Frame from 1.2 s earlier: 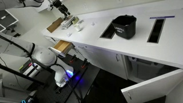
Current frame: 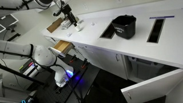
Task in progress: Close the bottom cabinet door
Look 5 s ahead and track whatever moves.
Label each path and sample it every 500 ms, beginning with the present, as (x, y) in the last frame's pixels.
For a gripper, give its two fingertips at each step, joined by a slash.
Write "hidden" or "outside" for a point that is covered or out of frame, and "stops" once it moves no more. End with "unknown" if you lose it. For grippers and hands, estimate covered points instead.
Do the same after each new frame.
gripper: (77, 26)/(77, 23) (81, 43)/(84, 37) (85, 50)/(90, 42) (88, 51)/(93, 42) (101, 64)/(111, 54) (122, 81)/(133, 74) (137, 87)/(141, 86) (143, 93)/(144, 93) (142, 94)/(143, 94) (139, 89)/(139, 89) (137, 86)/(137, 86)

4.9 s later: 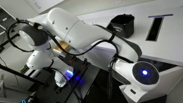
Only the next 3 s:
white cabinet door: (150, 88) (148, 82) (149, 78) (150, 74) stops
gripper: (138, 88)/(138, 88) (134, 78)/(134, 78) (131, 67)/(131, 67) (128, 61)/(128, 61) (127, 61)/(127, 61) (123, 60)/(123, 60) (114, 60)/(114, 60)

